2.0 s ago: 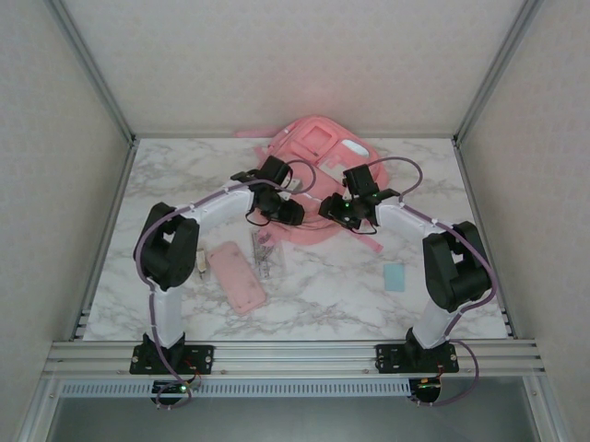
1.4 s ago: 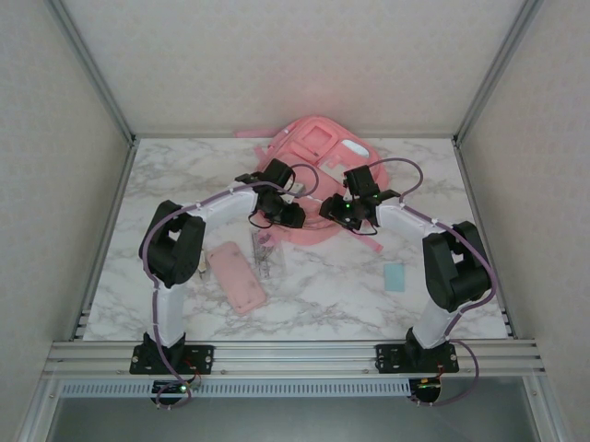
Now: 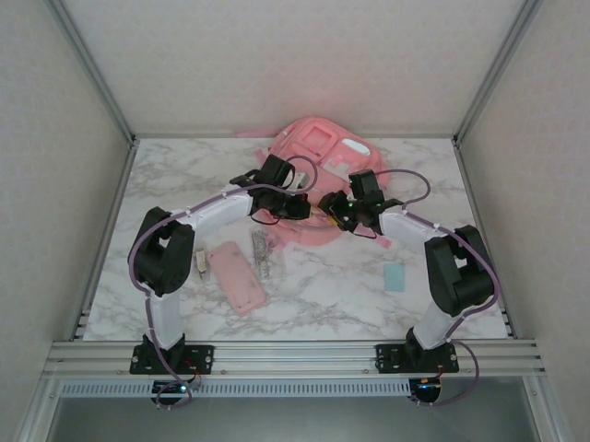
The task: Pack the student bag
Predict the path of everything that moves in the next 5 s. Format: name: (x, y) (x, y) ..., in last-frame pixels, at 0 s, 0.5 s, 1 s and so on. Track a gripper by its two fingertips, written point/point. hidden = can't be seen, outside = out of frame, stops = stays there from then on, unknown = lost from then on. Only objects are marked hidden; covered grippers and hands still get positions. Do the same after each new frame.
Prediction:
pink backpack: (320, 180) (318, 180) (317, 182) (317, 182) (320, 182) (320, 182) (324, 183) (328, 183) (334, 182) (333, 184) (338, 189)
left gripper: (309, 212)/(309, 208) (307, 213)/(307, 210) (307, 214)/(307, 211) (298, 212)/(297, 209) (275, 206)/(273, 203) (266, 198)/(265, 195) (268, 188)/(267, 184) (267, 181)/(266, 177) (273, 172)/(273, 168) (278, 183)/(278, 179) (294, 193)/(293, 189)
right gripper: (321, 204)/(331, 220) (323, 207)/(329, 216) (325, 209)/(329, 215) (330, 210)/(332, 215) (336, 212)/(338, 216) (337, 209)/(339, 213) (347, 203)/(348, 207) (351, 204)/(353, 208) (354, 205)/(356, 209) (371, 198)/(387, 214) (350, 209)/(367, 231)

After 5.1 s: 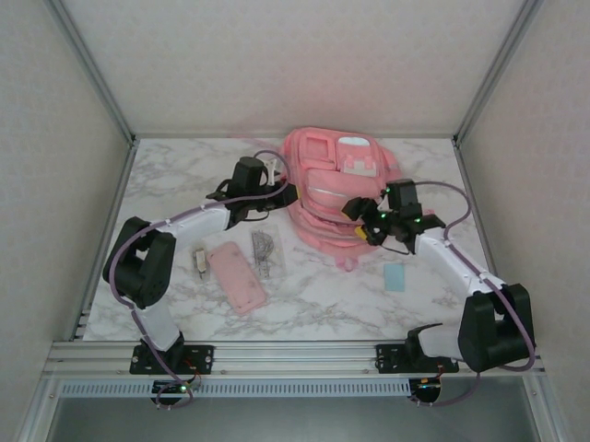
clear plastic packet with cable: (267, 252) (267, 252) (267, 252) (267, 252) (267, 252) (267, 252) (267, 252) (267, 252) (268, 252) (271, 251) (282, 246)
left gripper: (298, 194)/(297, 191) (298, 192)/(297, 189) (299, 190)/(298, 186) (294, 173)/(293, 169) (285, 170)/(283, 167) (262, 171)/(254, 154) (230, 200)/(221, 183) (218, 211)/(209, 195) (217, 209)/(207, 192) (217, 208)/(208, 191) (228, 208)/(220, 191)
right gripper: (344, 212)/(360, 235) (339, 213)/(351, 230) (335, 213)/(341, 225) (334, 214)/(339, 224) (327, 210)/(337, 227) (293, 223)/(309, 240) (249, 243)/(251, 260) (243, 243)/(247, 259) (247, 244)/(250, 258) (260, 245)/(262, 252) (272, 240)/(274, 246)

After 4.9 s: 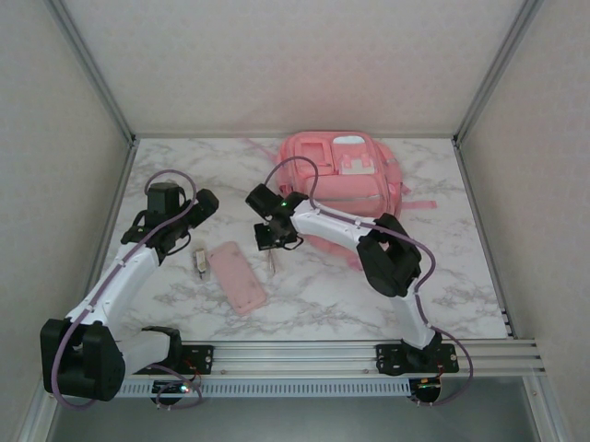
clear plastic packet with cable: (270, 248) (328, 239) (387, 231) (397, 234) (396, 232) (394, 229) hidden hidden hidden hidden hidden
left gripper: (218, 207)/(208, 191) (267, 211)/(267, 195) (317, 215)/(326, 199) (335, 228)/(346, 219) (336, 216)/(339, 213) (332, 184)/(334, 181) (335, 177)/(336, 173) (337, 170)/(337, 166) (332, 172)/(332, 166) (312, 187)/(309, 168) (230, 187)/(221, 168)
right gripper: (260, 241)/(262, 248) (322, 233)/(324, 238) (384, 225)/(386, 229) (398, 228)/(400, 232) (397, 226)/(399, 229) (389, 218)/(391, 222) (359, 195)/(361, 200) (347, 181)/(353, 194) (347, 186)/(362, 212) (318, 225)/(318, 239) (241, 261)/(246, 277)

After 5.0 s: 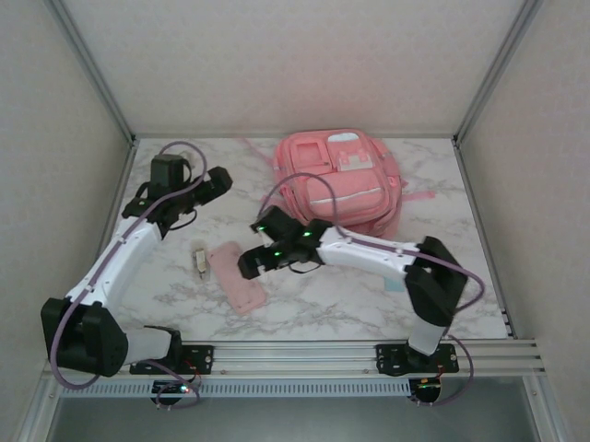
pink pencil case: (237, 277) (237, 277) (237, 277) (238, 277) (251, 266) (304, 208) (383, 200) (407, 217) (398, 212) (381, 201) (363, 191)
left gripper: (230, 187)/(221, 168) (207, 198)/(194, 184) (202, 200)/(189, 186) (203, 200)/(190, 187) (208, 200)/(196, 186) (251, 194)/(243, 177) (327, 224)/(335, 203) (340, 235)/(350, 221) (339, 221)/(347, 211) (335, 201)/(339, 194) (331, 180)/(331, 177)
right gripper: (241, 261)/(246, 277) (217, 281)/(228, 298) (211, 288)/(224, 306) (213, 291)/(225, 309) (230, 274)/(240, 292) (287, 212)/(289, 232) (368, 195)/(362, 215) (392, 208)/(386, 224) (384, 203)/(387, 223) (367, 193)/(381, 219) (350, 183)/(376, 215)

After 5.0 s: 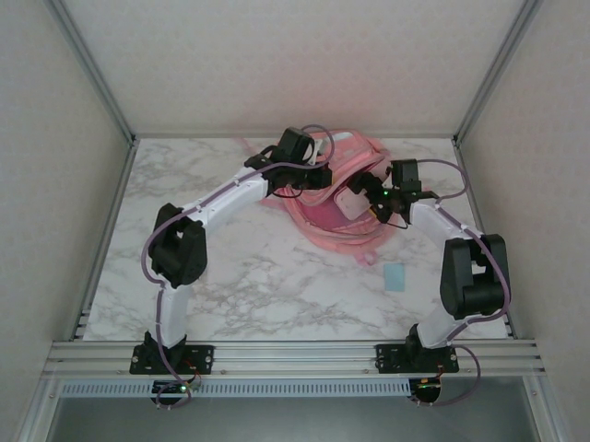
pink backpack: (338, 190) (335, 191) (331, 193) (328, 194) (326, 194) (324, 194) (322, 194) (318, 192) (314, 189) stops
pink pencil case: (363, 191) (354, 192) (346, 203) hidden hidden hidden hidden hidden hidden hidden hidden
left gripper: (331, 180)/(331, 177) (328, 179)/(328, 175) (325, 179)/(325, 175) (324, 179)/(324, 175) (324, 179)/(324, 175) (329, 183)/(327, 168) (282, 189)/(275, 172) (269, 193)/(261, 178) (268, 196)/(260, 184) (266, 197)/(262, 191) (269, 196)/(264, 189)
right gripper: (350, 183)/(376, 215) (347, 190)/(374, 219) (354, 195)/(372, 212) (333, 189)/(339, 198) (334, 189)/(351, 202) (342, 209)/(361, 222) (340, 224)/(364, 239) (340, 219)/(364, 236) (340, 210)/(363, 227) (340, 198)/(360, 211) (288, 209)/(291, 226)

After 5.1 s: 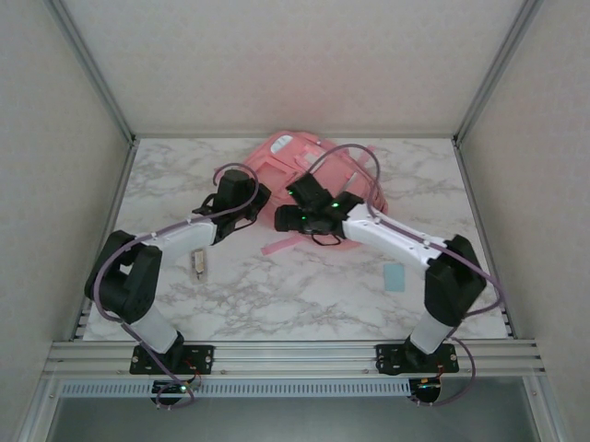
pink backpack: (313, 190) (312, 190) (312, 191) (312, 192) (311, 190) (311, 188) (311, 187) (309, 187) (302, 187) (291, 190) (290, 190)
left gripper: (269, 195)/(265, 189) (269, 197)/(265, 190) (269, 198)/(265, 192) (269, 200)/(265, 193) (281, 206)/(276, 198) (294, 213)/(287, 203) (303, 219)/(296, 209) (296, 223)/(292, 217) (271, 215)/(265, 205) (244, 195)/(236, 181) (282, 225)/(274, 214)
right gripper: (277, 211)/(277, 229) (282, 215)/(282, 229) (286, 218)/(286, 228) (290, 222)/(290, 227) (300, 225)/(301, 230) (310, 228)/(311, 233) (320, 231)/(321, 235) (333, 230)/(334, 234) (345, 217)/(347, 222) (333, 216)/(334, 220) (327, 216)/(329, 221)

